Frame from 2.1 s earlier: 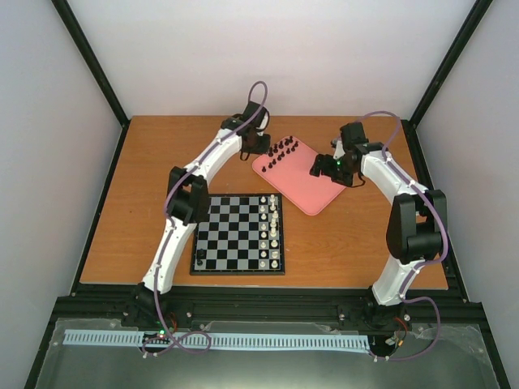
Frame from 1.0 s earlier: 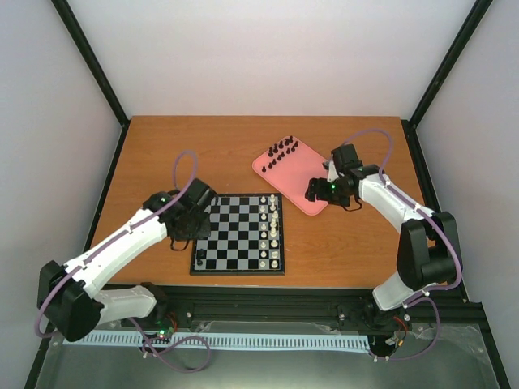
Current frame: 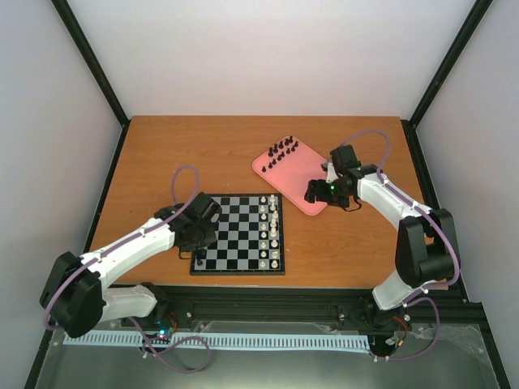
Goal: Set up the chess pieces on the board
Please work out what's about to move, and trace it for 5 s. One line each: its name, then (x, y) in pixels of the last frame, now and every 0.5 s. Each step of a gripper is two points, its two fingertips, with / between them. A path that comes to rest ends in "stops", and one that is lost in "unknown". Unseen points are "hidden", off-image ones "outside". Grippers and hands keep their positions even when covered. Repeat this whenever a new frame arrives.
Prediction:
robot's left gripper: (202, 240)/(204, 239) (200, 240)/(202, 239) (199, 240)/(201, 240) (199, 240)/(201, 240) (199, 240)/(201, 240) (200, 241)/(202, 240) (195, 245)/(204, 242) (189, 243)/(210, 237) (190, 204)/(215, 200) (226, 143)/(245, 143) (254, 140)/(270, 141)
robot's right gripper: (305, 198)/(329, 202) (304, 199)/(328, 203) (304, 200)/(328, 204) (304, 201)/(327, 205) (304, 201)/(327, 205) (303, 201)/(327, 205) (303, 201)/(327, 205) (303, 201)/(326, 205) (302, 190)/(326, 194) (302, 180)/(325, 184) (303, 178)/(327, 183)

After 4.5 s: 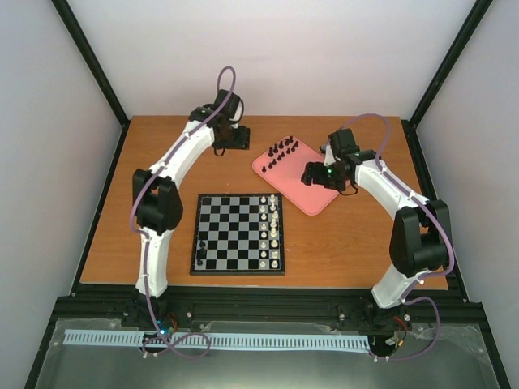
robot's left gripper: (229, 144)/(248, 144) (256, 141)/(272, 141) (264, 146)/(278, 147) (264, 147)/(277, 147) (266, 150)/(276, 151) (267, 150)/(274, 150) (269, 149)/(273, 150) (270, 149)/(272, 149) (264, 150)/(266, 150) (256, 128)/(258, 129) (227, 155)/(230, 156)

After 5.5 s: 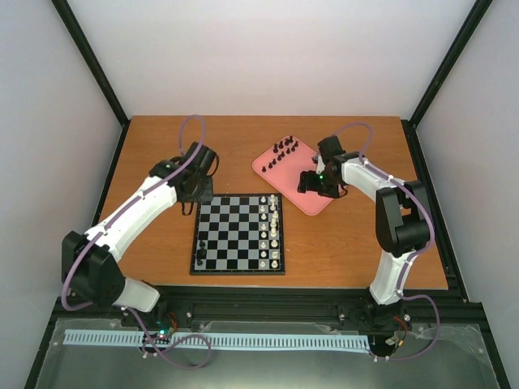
robot's left gripper: (197, 193)/(200, 193) (192, 220)/(195, 219) (198, 223)/(201, 223) (200, 226)/(202, 226) (198, 230)/(201, 229) (200, 227)/(203, 226) (199, 229)/(202, 228) stops

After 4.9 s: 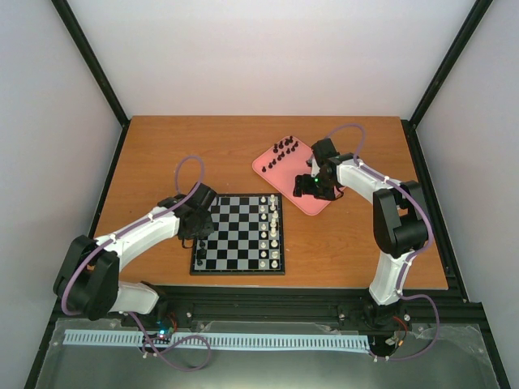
robot's left gripper: (196, 230)/(204, 228) (197, 223)/(209, 221) (199, 196)/(216, 193) (231, 144)/(247, 144) (261, 142)/(272, 141) (248, 142)/(262, 140) (204, 144)/(223, 140) (205, 159)/(224, 156) stops
robot's right gripper: (293, 194)/(317, 197) (293, 194)/(317, 198) (295, 192)/(318, 196) (306, 173)/(330, 178) (307, 157)/(331, 162) (304, 146)/(326, 152) (279, 136)/(294, 138) (271, 145)/(283, 146) (271, 145)/(282, 146) stops

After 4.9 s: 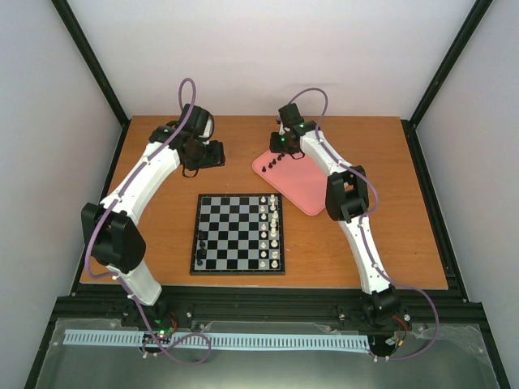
robot's left gripper: (207, 163)/(225, 160) (207, 165)/(225, 162) (207, 166)/(225, 163) (207, 166)/(226, 163) (208, 166)/(226, 164) (207, 167)/(228, 164) (172, 170)/(199, 159) (155, 185)/(181, 171) stops
robot's right gripper: (270, 149)/(279, 149) (270, 148)/(278, 149) (271, 148)/(278, 149) (273, 147)/(277, 147) (274, 147)/(274, 147) (278, 142)/(278, 142) (259, 139)/(260, 139) (221, 200)/(221, 200) (211, 218)/(212, 218) (205, 221)/(205, 221) (202, 220)/(202, 220)

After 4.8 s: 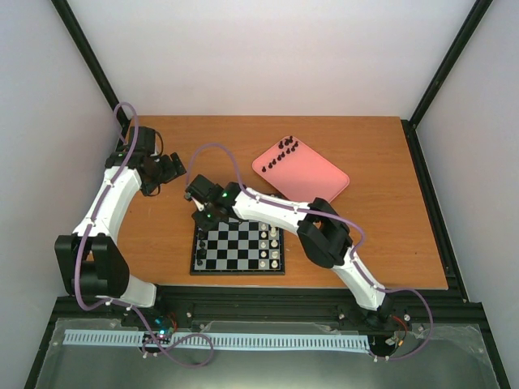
robot's right gripper: (203, 220)/(203, 220) (201, 221)/(201, 221) (201, 222)/(201, 222) (201, 221)/(202, 221) (201, 223)/(203, 222) (201, 227)/(207, 222) (199, 221)/(206, 215) (203, 188)/(211, 183) (248, 125)/(268, 122) (269, 138)/(283, 137) (275, 130)/(285, 131)

